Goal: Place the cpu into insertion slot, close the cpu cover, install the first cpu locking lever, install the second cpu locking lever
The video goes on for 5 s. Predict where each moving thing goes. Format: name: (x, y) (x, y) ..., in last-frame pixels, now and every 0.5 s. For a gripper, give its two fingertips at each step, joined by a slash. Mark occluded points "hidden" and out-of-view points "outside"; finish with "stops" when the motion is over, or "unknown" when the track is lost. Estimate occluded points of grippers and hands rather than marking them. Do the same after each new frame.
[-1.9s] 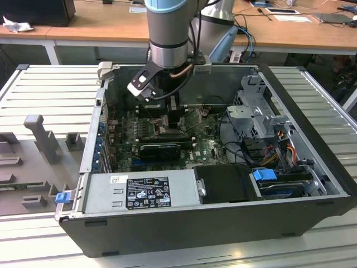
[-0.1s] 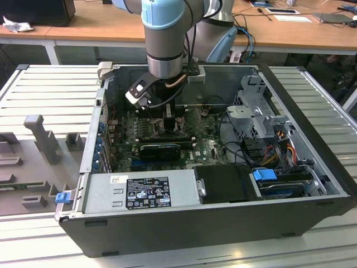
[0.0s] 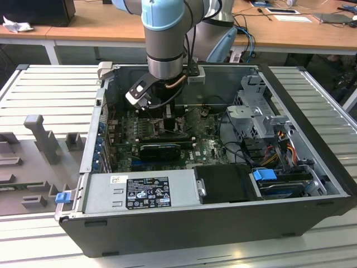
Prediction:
gripper: (169, 134)/(168, 123) (169, 134)/(168, 122) (169, 134)/(168, 121) (169, 129)/(169, 123) (169, 124)/(169, 124) (170, 123)/(170, 123) (176, 123)/(176, 123) (176, 121)/(176, 121) (177, 120)/(177, 119) (177, 118)/(177, 117) (179, 117)/(179, 117)

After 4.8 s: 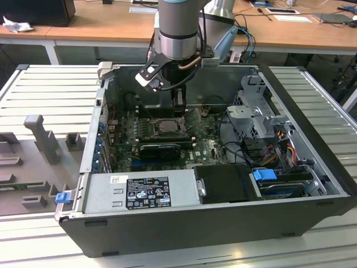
gripper: (178, 117)/(178, 117) (179, 116)/(179, 116) (180, 115)/(180, 115) (183, 115)/(183, 115) (184, 115)/(184, 114) (186, 114)/(186, 114) (191, 114)/(191, 114) (200, 113)/(200, 113) (206, 113)/(206, 113) stops

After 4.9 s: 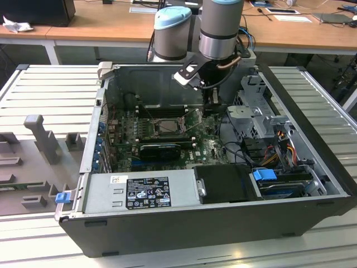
metal CPU socket cover: (191, 119) (191, 119) (190, 118) (189, 118) (188, 118) (187, 117) (185, 117) stops
gripper: (207, 116)/(207, 116) (209, 116)/(209, 116) (208, 117)/(208, 116) (202, 117)/(202, 117) (200, 117)/(200, 117) (197, 117)/(197, 117) (194, 117)/(194, 117) (192, 117)/(192, 117) stops

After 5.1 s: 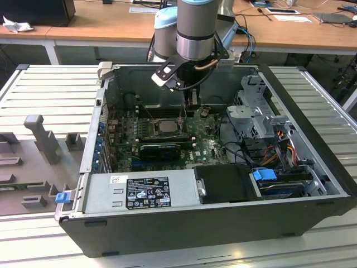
metal CPU socket cover: (182, 117) (178, 120) (173, 123) (169, 126) stops
gripper: (189, 117)/(189, 117) (188, 117)/(188, 117) (187, 117)/(187, 117) (186, 117)/(186, 117) (186, 118)/(186, 118) (183, 121)/(183, 121) (179, 123)/(179, 123) (174, 123)/(174, 123) (171, 124)/(171, 123) (168, 124)/(168, 123) (167, 123)/(167, 123)

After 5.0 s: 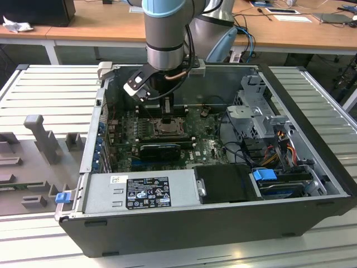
gripper: (167, 123)/(167, 123) (167, 121)/(167, 121) (167, 119)/(167, 119) (167, 116)/(167, 116) stops

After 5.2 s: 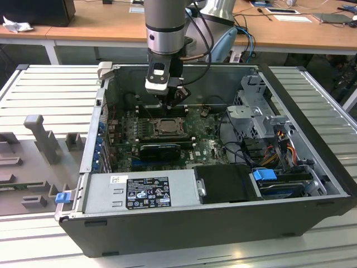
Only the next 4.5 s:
gripper: (167, 115)/(167, 115) (168, 115)/(167, 115) (168, 115)/(167, 115) (168, 115)/(167, 114) (168, 114)/(167, 114) (167, 114)/(167, 114) (167, 114)/(167, 114) (166, 113)/(166, 113) (165, 113)/(165, 113) (159, 113)/(159, 113)

